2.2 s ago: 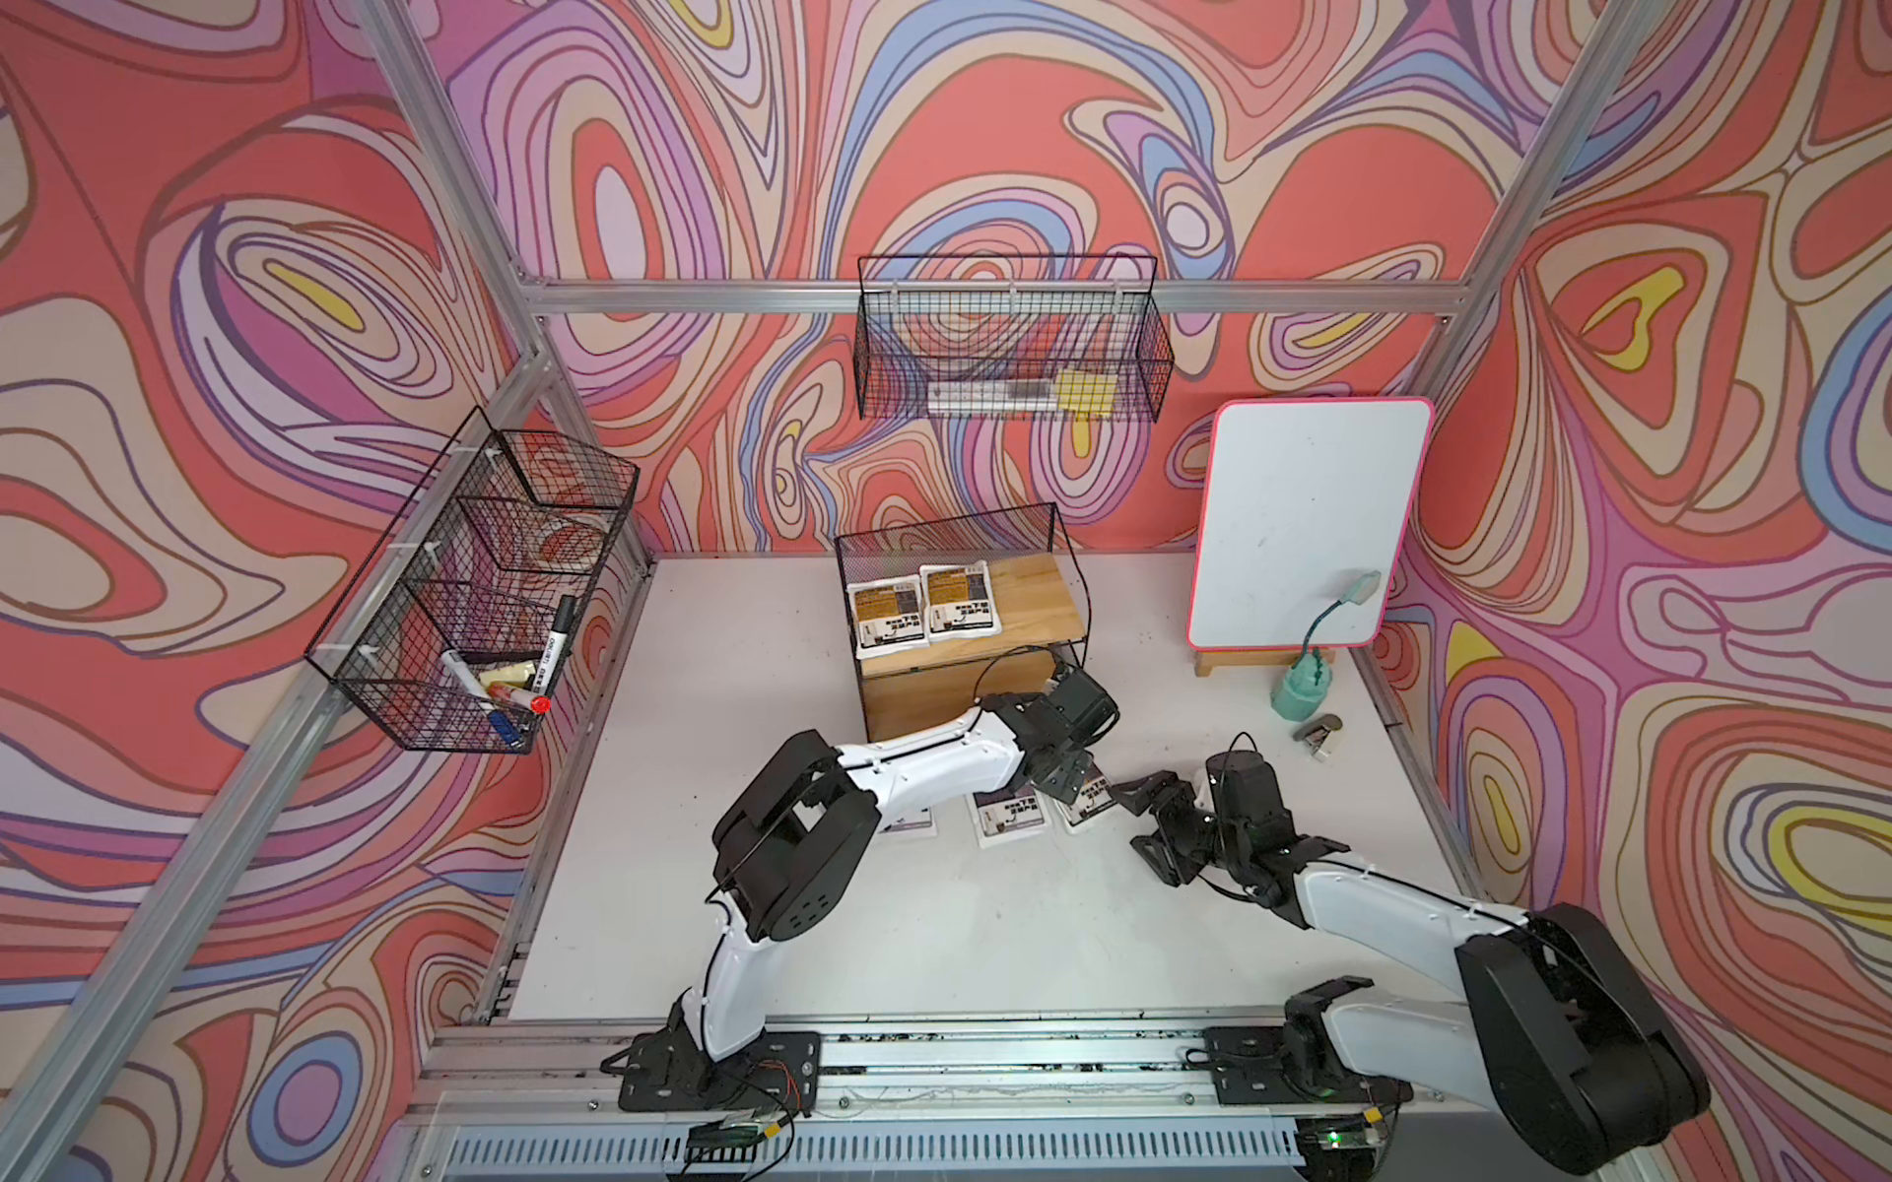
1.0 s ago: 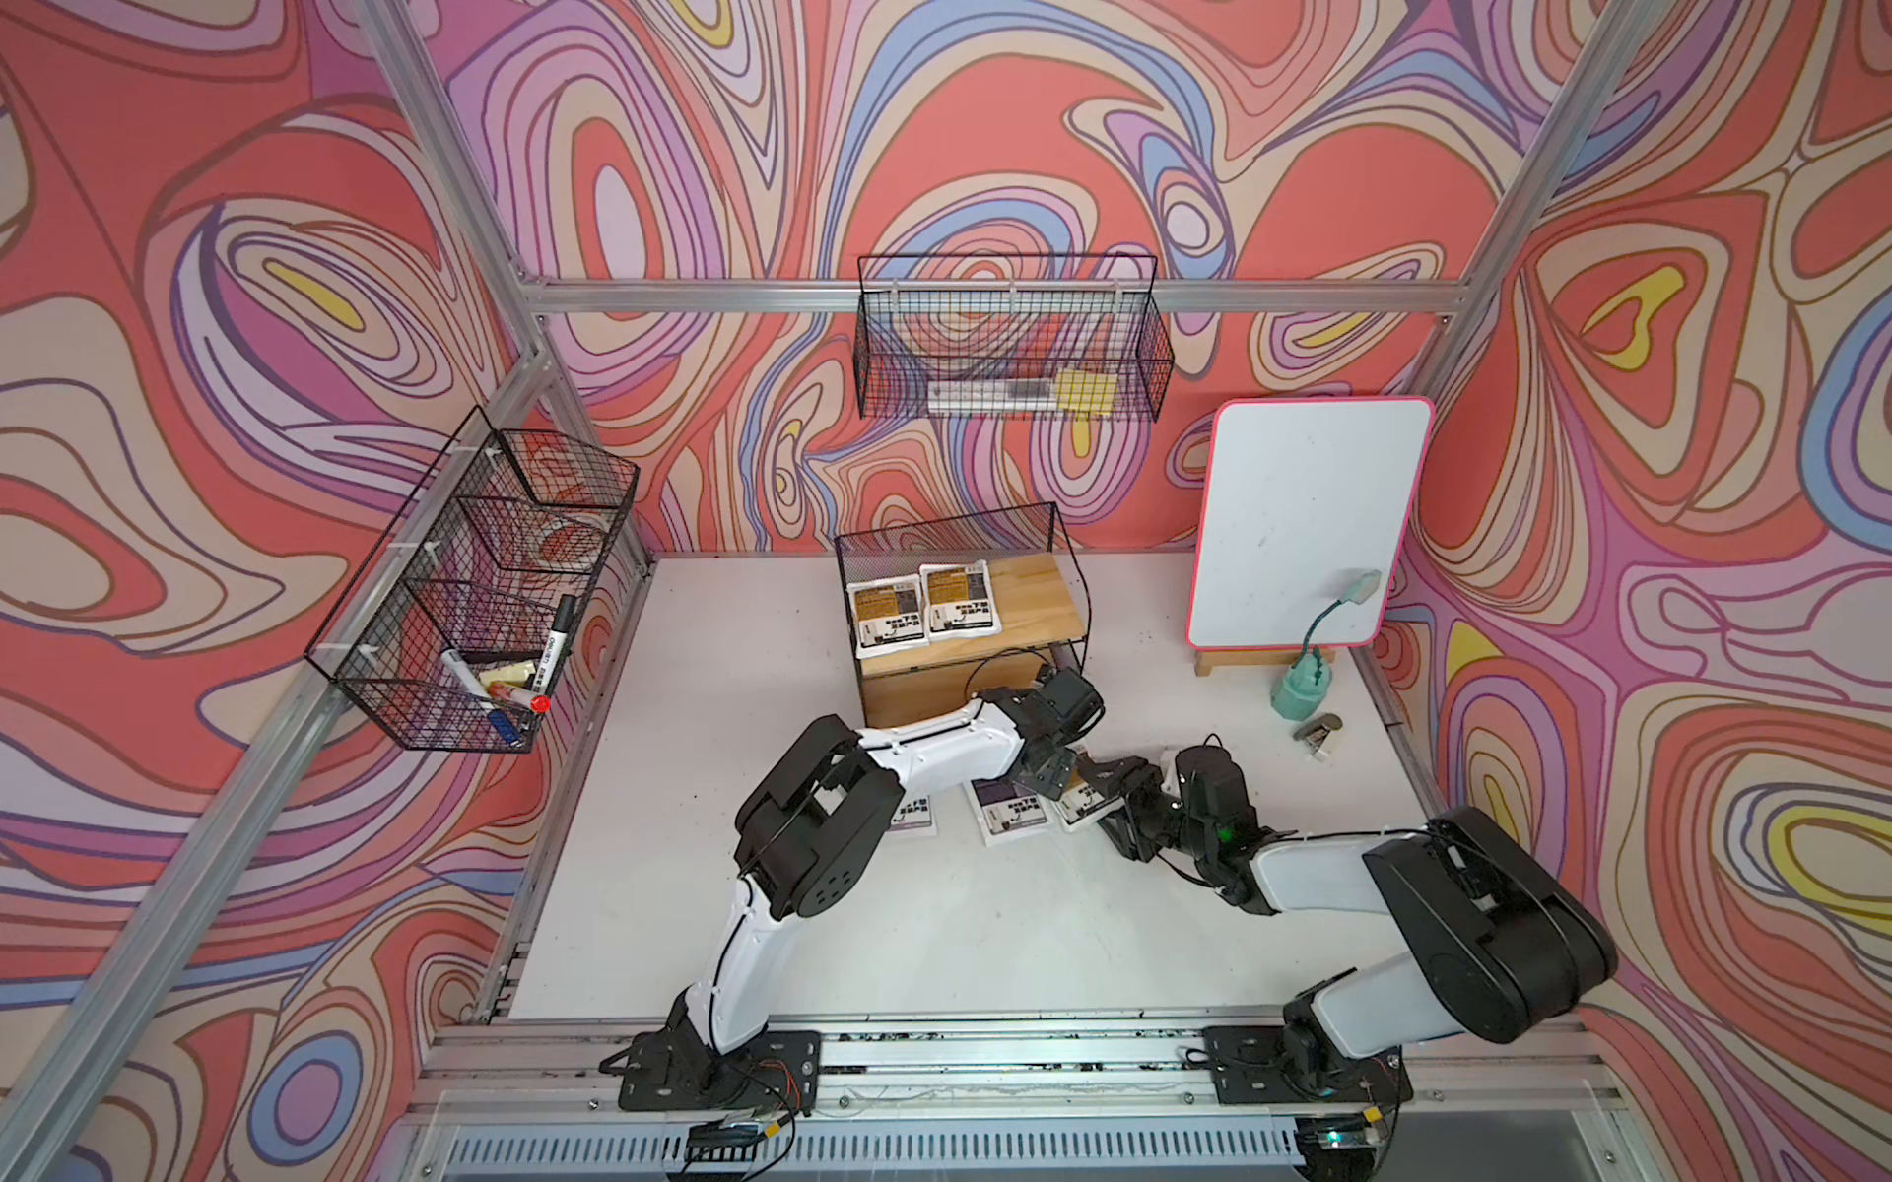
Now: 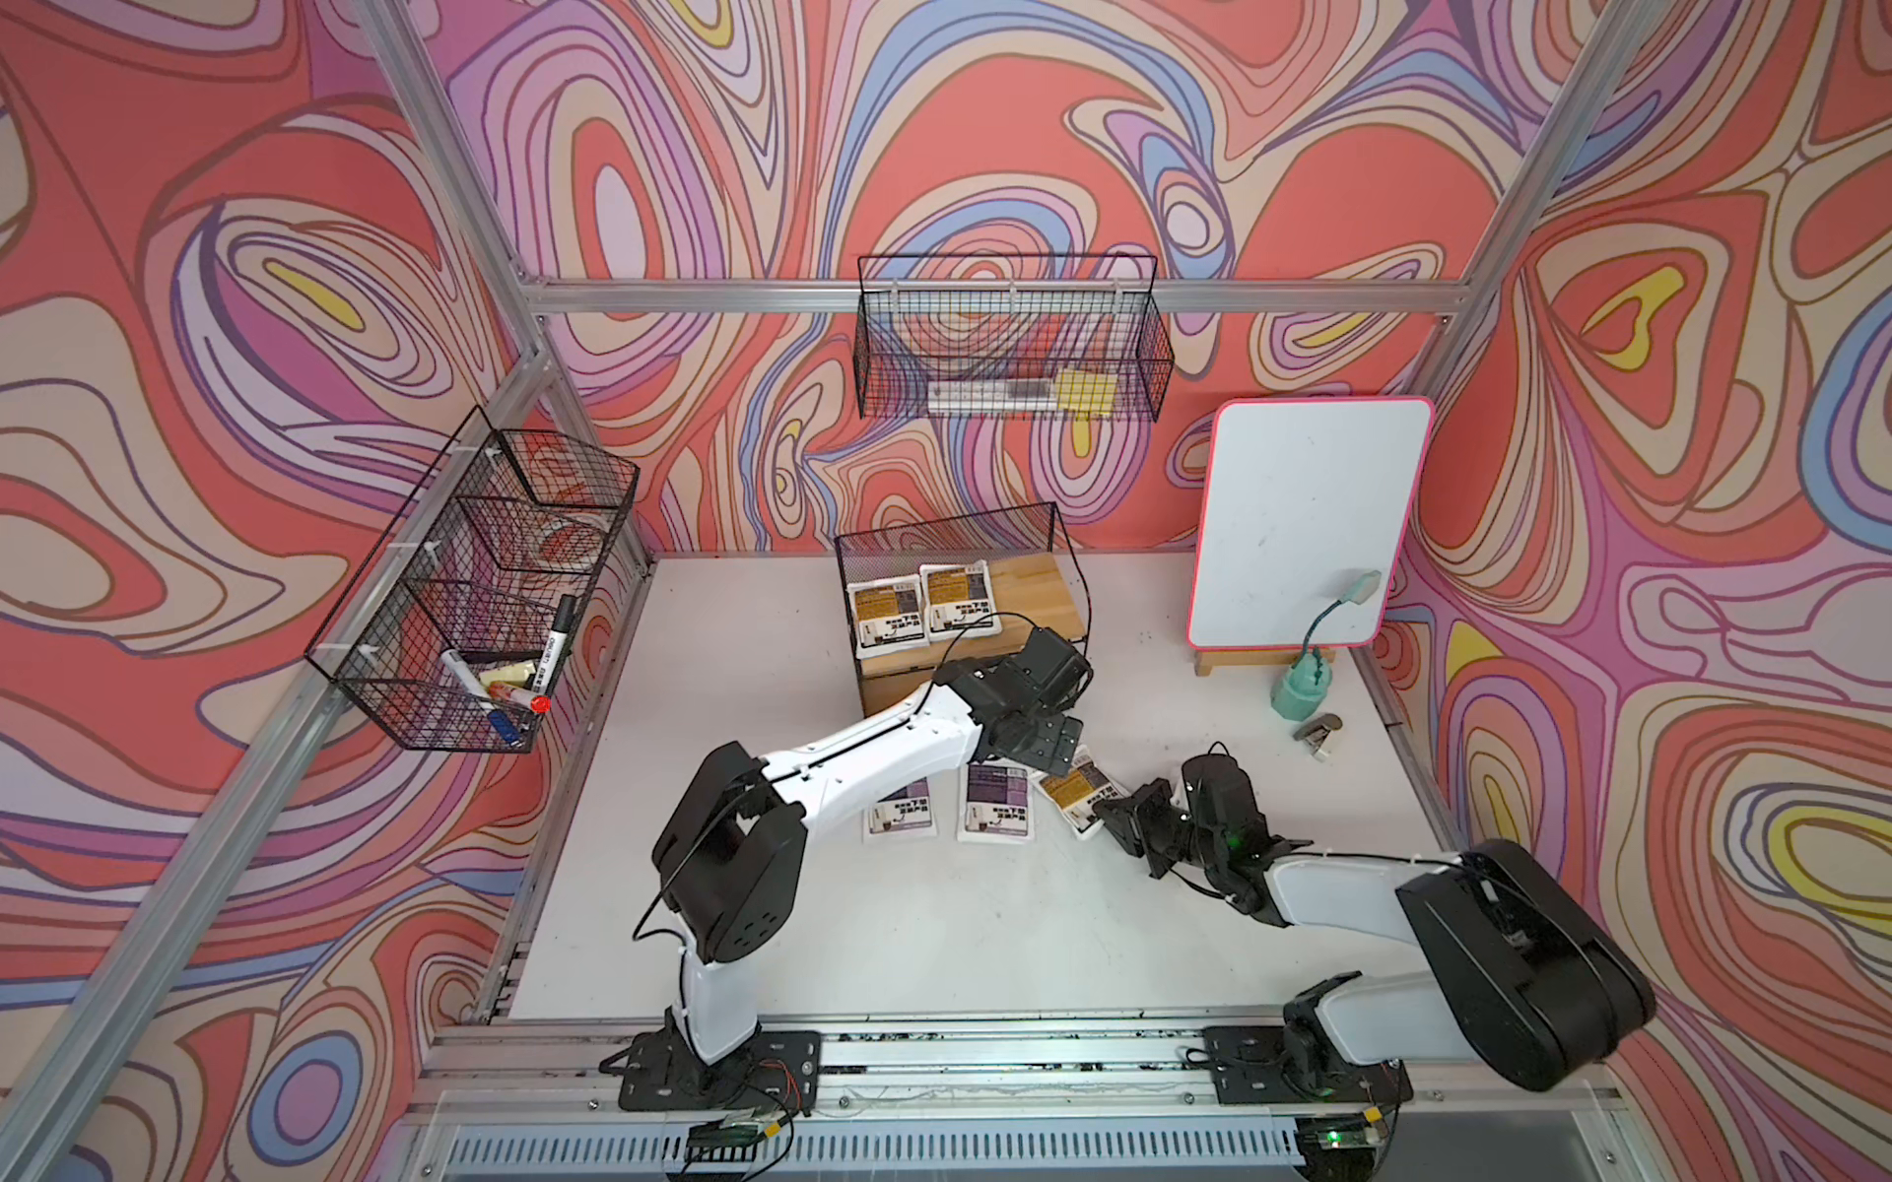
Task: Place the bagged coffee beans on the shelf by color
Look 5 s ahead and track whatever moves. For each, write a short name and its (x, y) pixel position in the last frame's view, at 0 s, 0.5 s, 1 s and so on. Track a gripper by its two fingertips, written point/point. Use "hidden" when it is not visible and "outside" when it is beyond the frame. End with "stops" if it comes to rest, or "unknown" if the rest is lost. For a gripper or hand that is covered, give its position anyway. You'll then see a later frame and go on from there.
yellow coffee bag: (1079, 792) (1092, 769) (1069, 685) (1026, 600) (1025, 568) (1028, 574) stops
robot's left gripper: (990, 719)/(1060, 740) (953, 676)/(1032, 686) (886, 643)/(966, 631) (878, 631)/(954, 610) (874, 621)/(949, 600) (870, 619)/(946, 598) (870, 623)/(946, 602) (871, 629)/(946, 608) (869, 628)/(945, 608) (854, 641)/(931, 621) (841, 760)/(916, 749)
robot's right gripper: (1096, 809)/(1098, 814) (1113, 789)/(1114, 794) (1091, 703)/(1092, 708) (1045, 616)/(1046, 621) (1036, 583)/(1037, 588) (1039, 591)/(1040, 595) (1037, 598)/(1038, 603) (1032, 591)/(1037, 612) (1032, 571)/(1045, 620) (1025, 592)/(1047, 641) (1043, 693)/(1077, 729)

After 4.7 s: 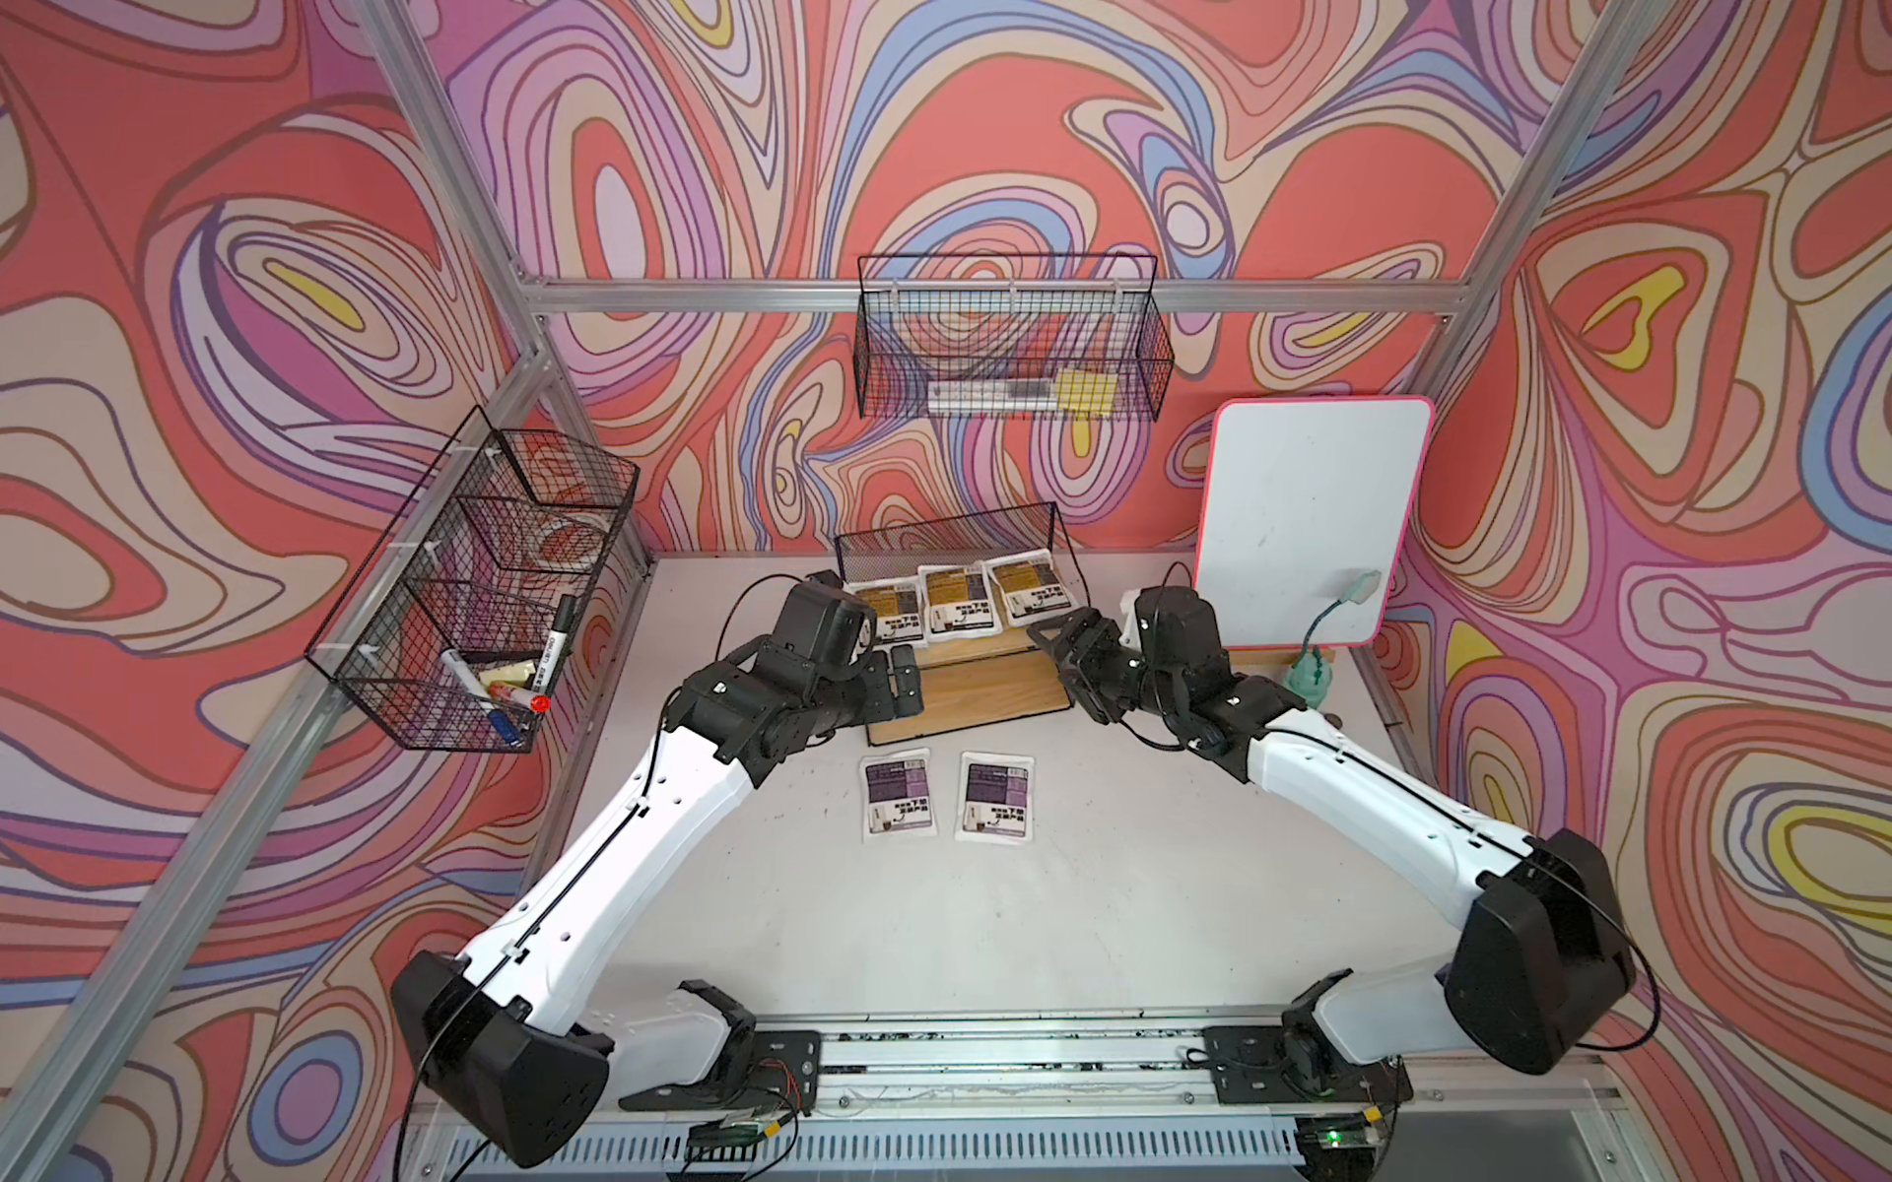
robot's left gripper: (842, 690)/(918, 673) (881, 802)/(955, 804) (938, 815)/(1006, 829) (957, 816)/(1022, 835) (969, 831)/(1032, 850) (1043, 819)/(1103, 839) (988, 802)/(1053, 824) (969, 831)/(1034, 850) (1017, 819)/(1081, 838) (983, 784)/(1051, 804) (928, 750)/(996, 764)
robot's right gripper: (1031, 630)/(1060, 674) (1053, 764)/(1091, 797) (1074, 801)/(1115, 834) (1095, 803)/(1136, 838) (1120, 786)/(1157, 829) (1133, 782)/(1166, 827) (1129, 787)/(1162, 832) (1125, 779)/(1158, 823) (1133, 773)/(1165, 819) (1124, 776)/(1151, 825) (1082, 787)/(1107, 834)

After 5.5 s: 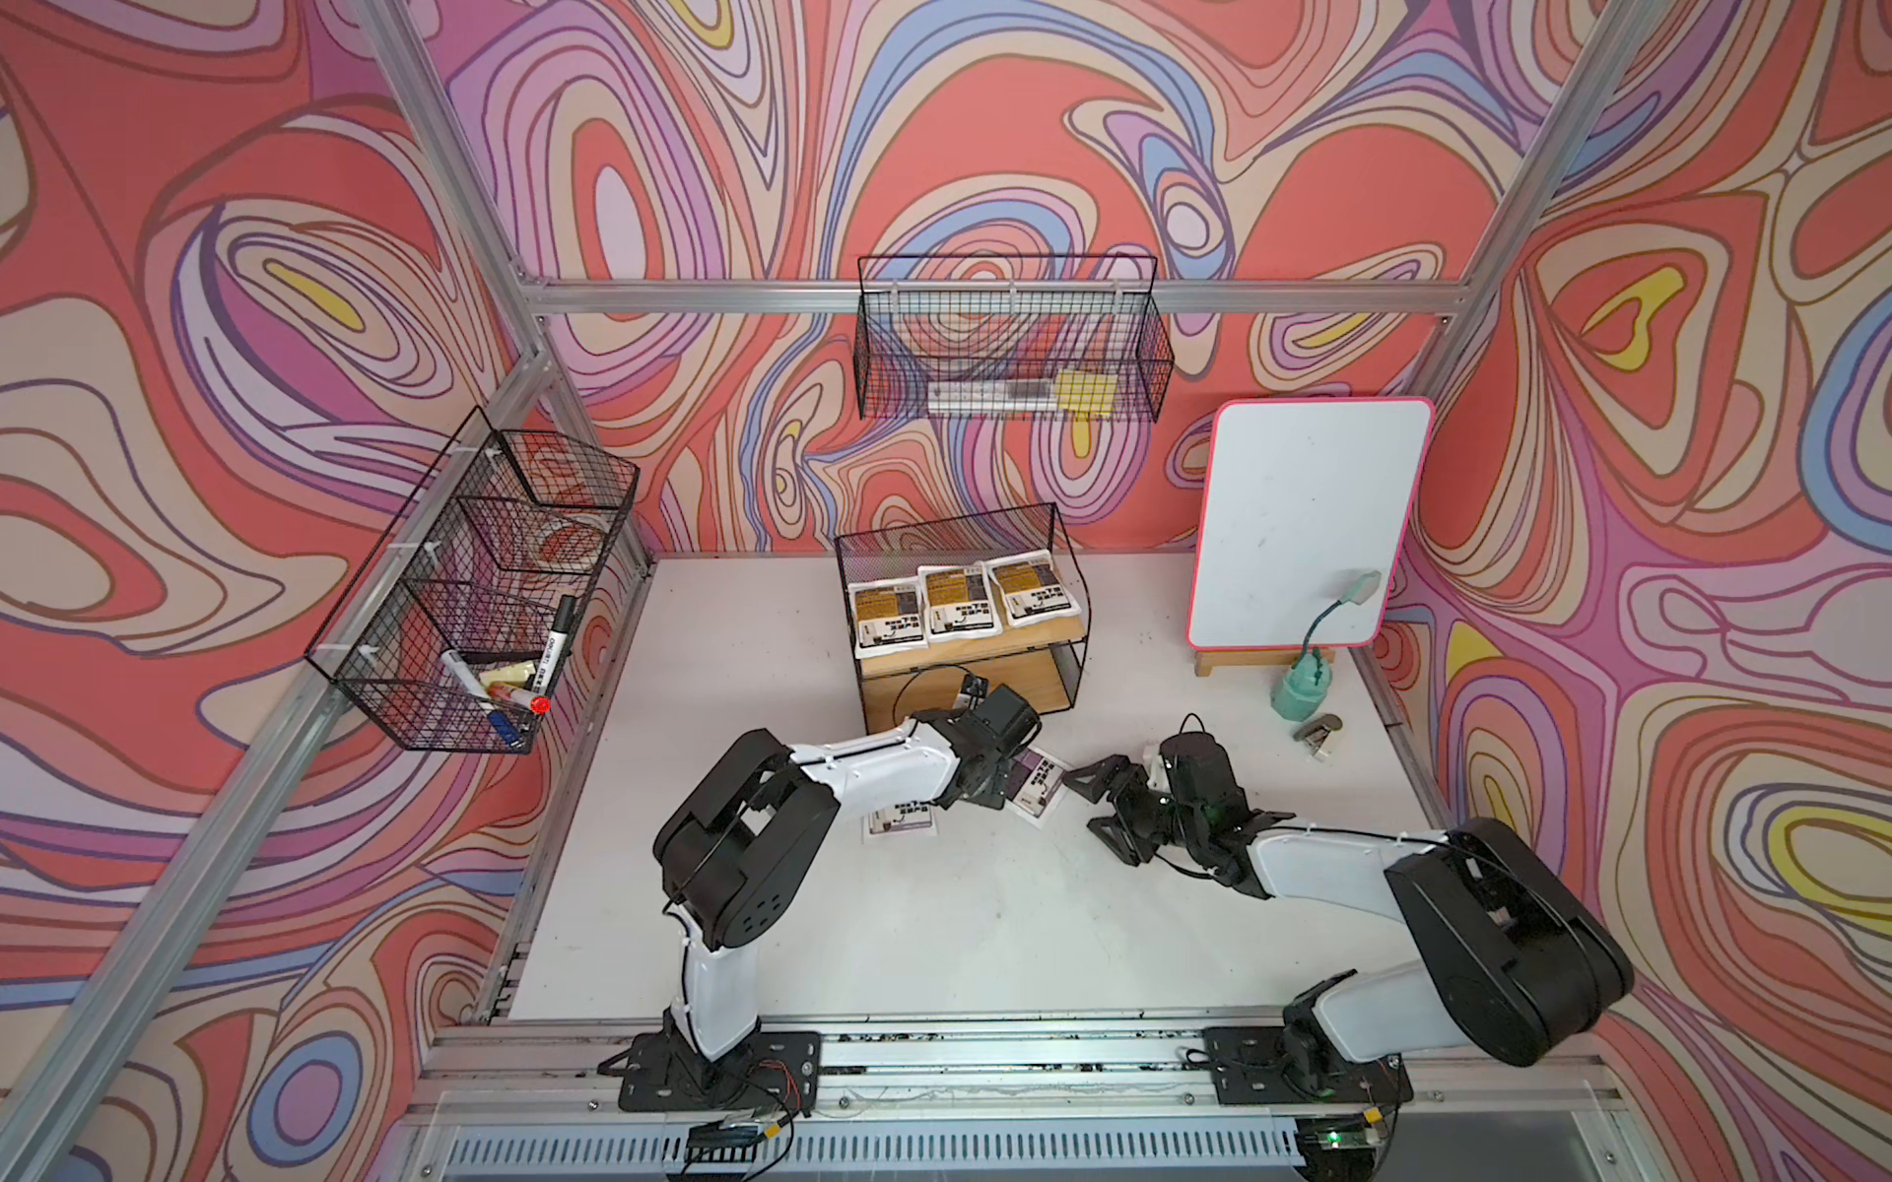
purple coffee bag: (1023, 777) (1025, 777) (1026, 777) (1026, 780) (1024, 782) (1003, 755) (965, 707) (936, 687) (914, 692) (903, 694) (898, 694)
robot's left gripper: (919, 759)/(985, 772) (920, 761)/(985, 775) (920, 762)/(986, 776) (920, 759)/(988, 771) (886, 766)/(962, 768) (813, 798)/(888, 778) (772, 785)/(837, 743) stops
robot's right gripper: (1066, 780)/(1089, 824) (1052, 767)/(1072, 807) (1040, 767)/(1050, 794) (1046, 795)/(1048, 800) (1056, 796)/(1057, 798) (1024, 773)/(1025, 775) (981, 716)/(981, 718) (944, 691)/(945, 693) (923, 697)/(924, 699) (913, 701)/(913, 705) (897, 705)/(899, 713)

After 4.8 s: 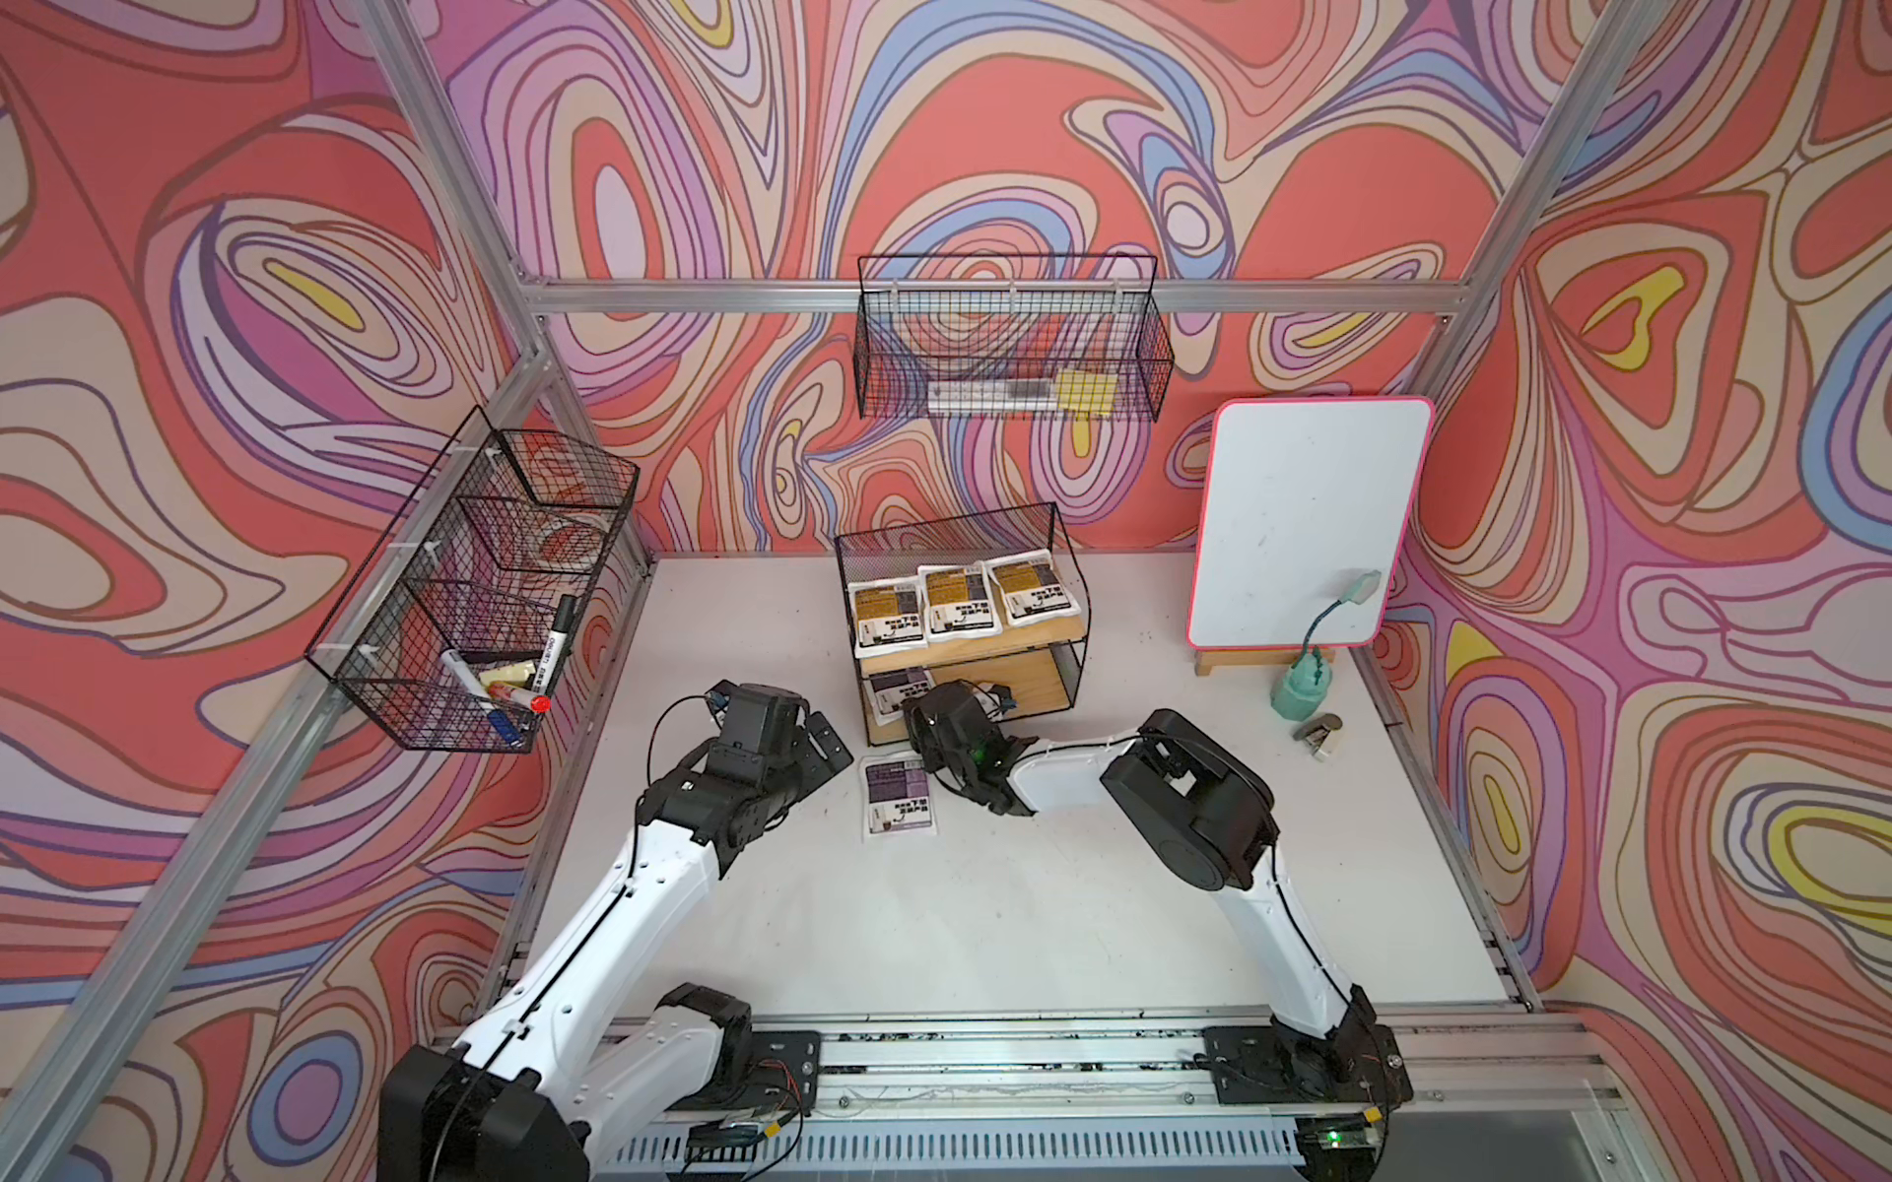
purple coffee bag: (896, 795) (896, 795) (896, 795) (896, 795) (897, 794) (905, 789) hidden (941, 786) stops
robot's left gripper: (776, 785)/(835, 737) (776, 785)/(835, 738) (777, 790)/(837, 744) (796, 841)/(855, 799) (844, 835)/(904, 804) (913, 814)/(973, 799) (950, 800)/(1016, 798) (855, 791)/(927, 782) (833, 795)/(903, 785) stops
robot's right gripper: (906, 702)/(907, 709) (890, 692)/(897, 720) (907, 703)/(922, 737) (970, 726)/(993, 761) (1055, 751)/(1087, 784) (1070, 779)/(1103, 814) (1064, 785)/(1097, 820) (1014, 772)/(1041, 804) (991, 778)/(1012, 811) (981, 777)/(1002, 810) (962, 773)/(976, 801)

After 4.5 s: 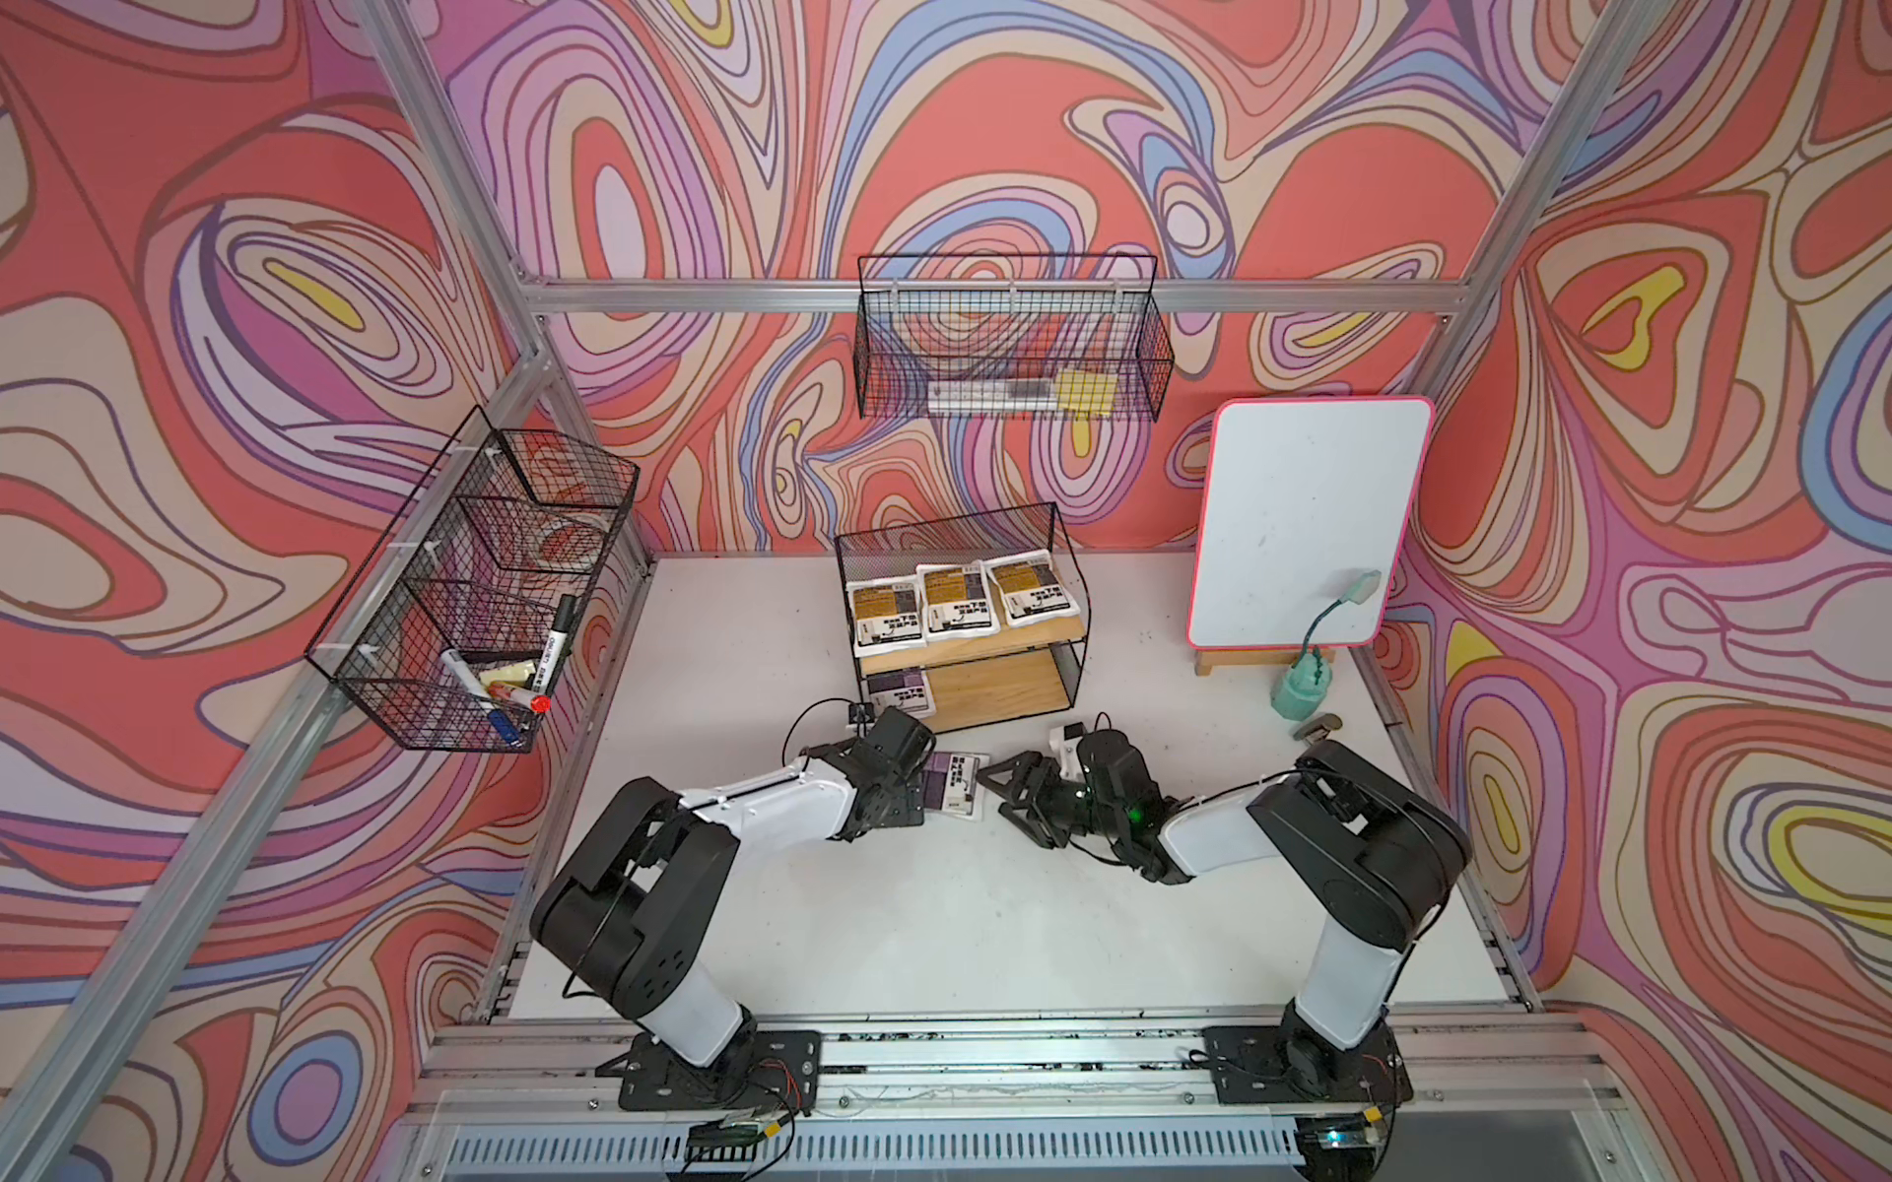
purple coffee bag: (937, 783) (937, 783) (941, 780) (947, 777) (968, 778) (1000, 761) (1008, 697) (999, 689) (984, 683) stops
robot's left gripper: (834, 803)/(903, 795) (834, 803)/(902, 795) (833, 803)/(902, 795) (832, 803)/(901, 795) (819, 788)/(890, 773) (803, 786)/(873, 762) stops
robot's right gripper: (979, 777)/(1001, 809) (961, 773)/(975, 801) (956, 779)/(964, 797) (961, 787)/(962, 790) (988, 794)/(988, 797) (1017, 774)/(1017, 777) (1020, 713)/(1020, 716) (1006, 696)/(1006, 699) (991, 695)/(991, 698) (980, 689)/(980, 694) (969, 673)/(969, 693)

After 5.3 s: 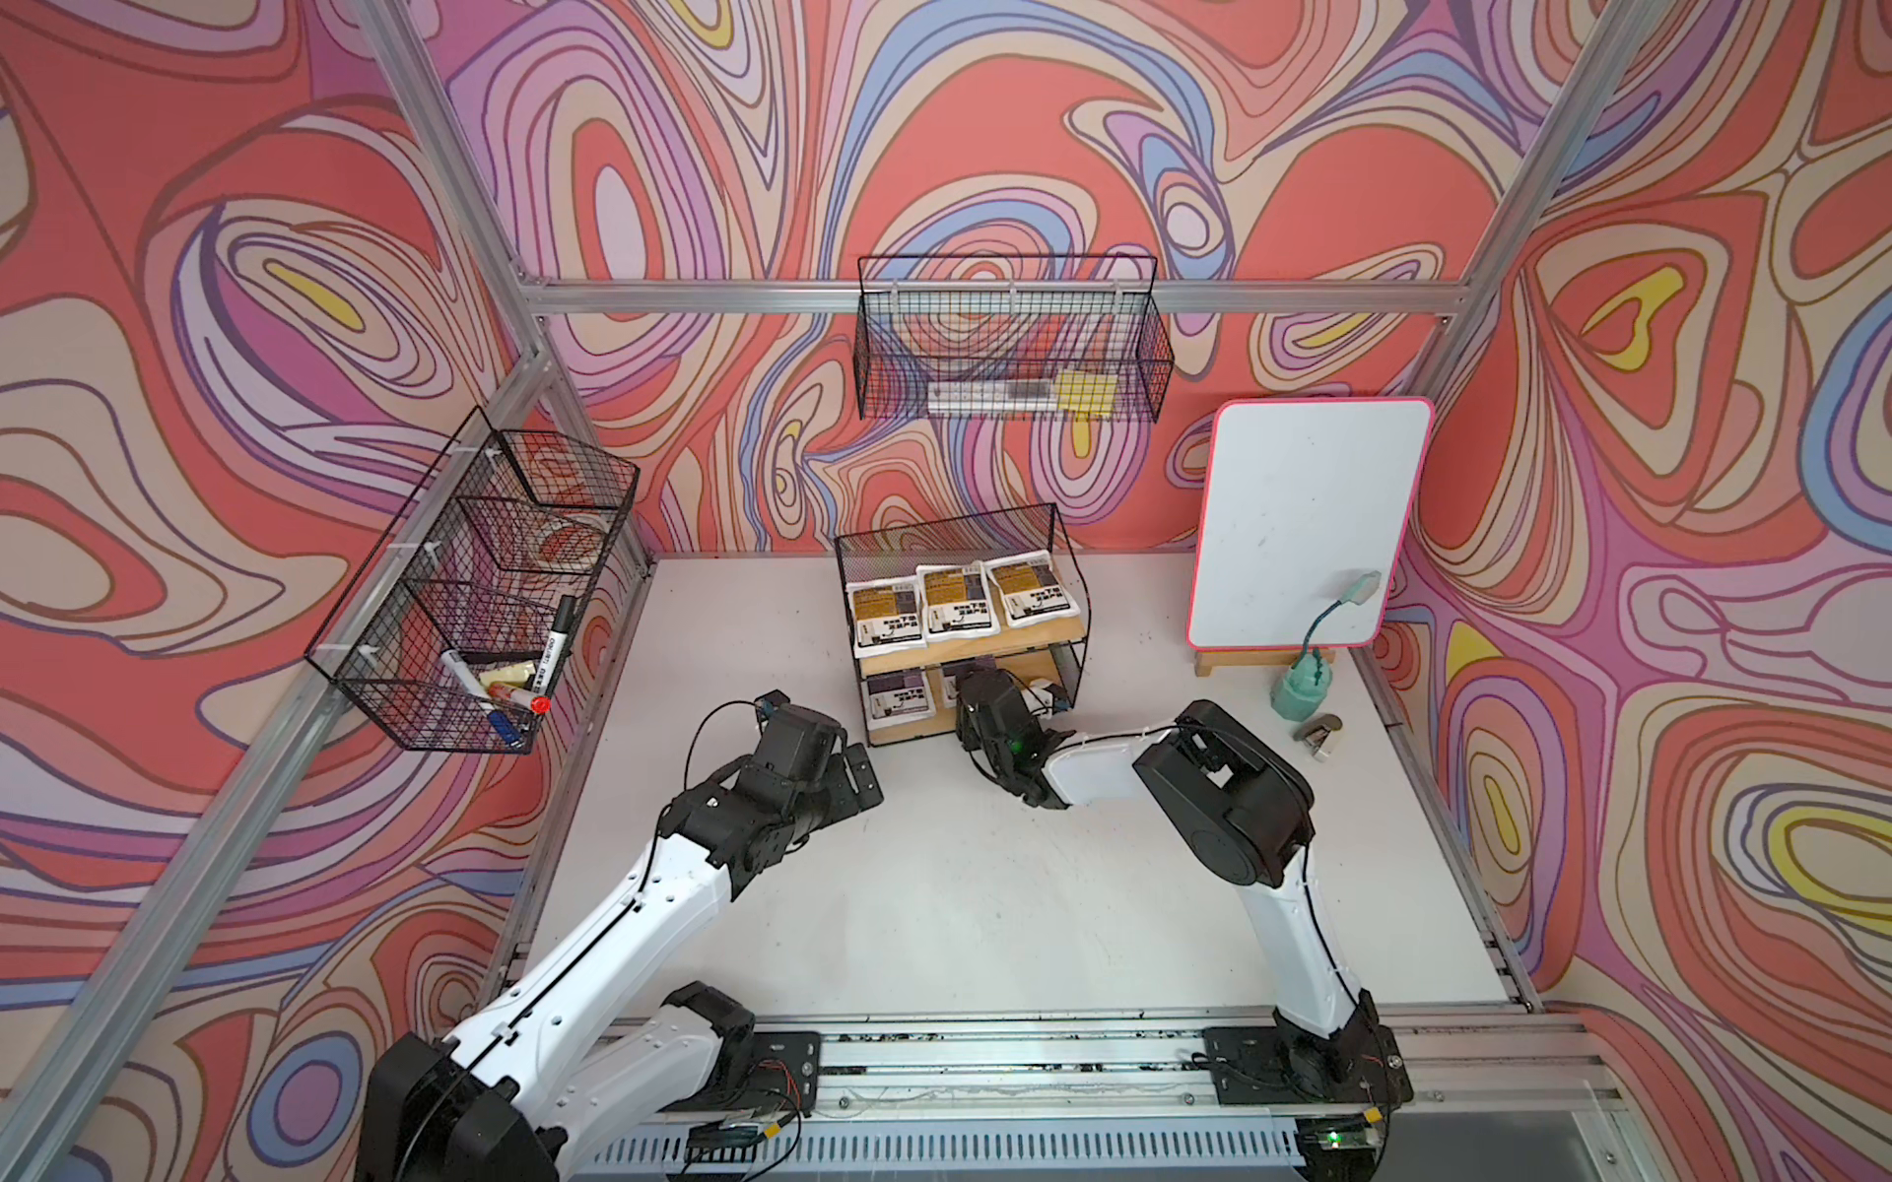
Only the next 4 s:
robot's left gripper: (802, 798)/(870, 767) (802, 798)/(869, 766) (796, 801)/(864, 769) (781, 792)/(852, 761) (757, 719)/(837, 701) (739, 650)/(827, 657) (731, 720)/(804, 722) stops
robot's right gripper: (964, 666)/(964, 696) (969, 671)/(970, 708) (980, 701)/(987, 739) (1015, 728)/(1033, 769) (1094, 713)/(1147, 759) (1224, 609)/(1295, 646) (1241, 649)/(1318, 675) (1199, 700)/(1270, 710) (1197, 678)/(1267, 686)

